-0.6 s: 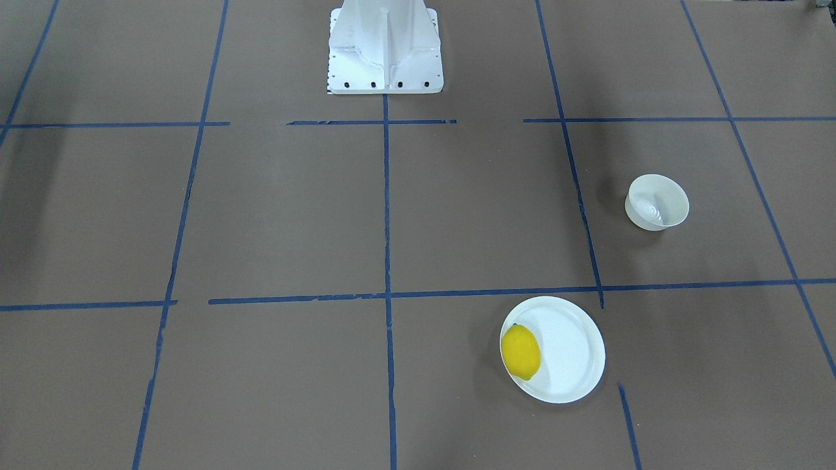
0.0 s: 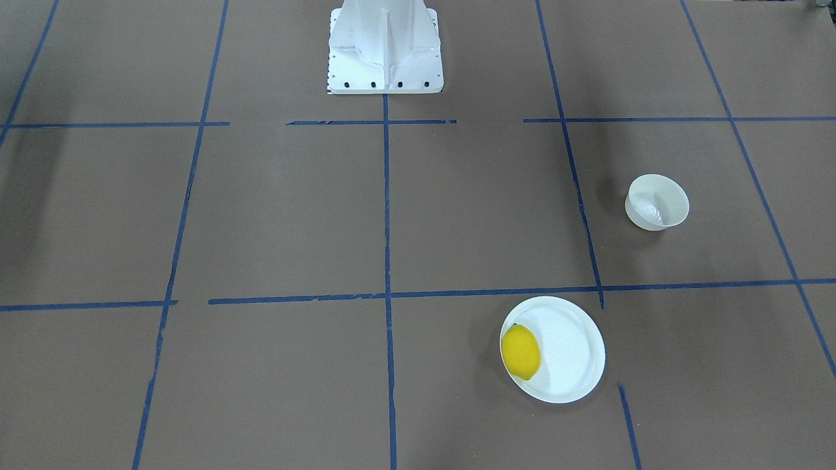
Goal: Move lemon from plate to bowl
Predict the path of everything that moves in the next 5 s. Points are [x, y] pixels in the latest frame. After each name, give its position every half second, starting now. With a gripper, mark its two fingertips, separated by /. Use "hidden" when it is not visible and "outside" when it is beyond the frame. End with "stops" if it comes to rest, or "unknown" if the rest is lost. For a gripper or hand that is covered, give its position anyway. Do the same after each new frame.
yellow lemon: [521, 351] [521, 351] [521, 351] [521, 351] [521, 351] [521, 351] [521, 351] [521, 351] [521, 351] [545, 363] [588, 331]
robot's left gripper: outside outside outside [735, 283]/[676, 281] [630, 337]/[575, 344] [579, 344]/[527, 352] [555, 350]/[506, 357] [545, 352]/[498, 358] [537, 354]/[503, 358] [554, 364]/[518, 369] [611, 344]/[573, 347]

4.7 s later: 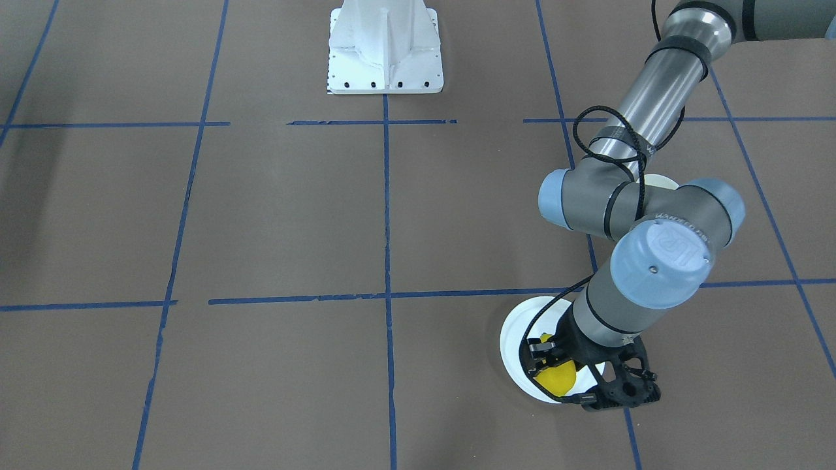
yellow lemon: [555, 368] [613, 302] [671, 236] [717, 181] [690, 186] [666, 192] [664, 200] [659, 202] stops
robot's left gripper: [569, 366]/[532, 371] [653, 311]/[613, 311] [714, 220]/[676, 218] [731, 179]/[696, 180] [693, 185]/[663, 187] [672, 194]/[644, 196] [671, 202]/[642, 203] [678, 199]/[638, 200] [745, 201]/[697, 198] outside/[801, 170] outside/[835, 150]

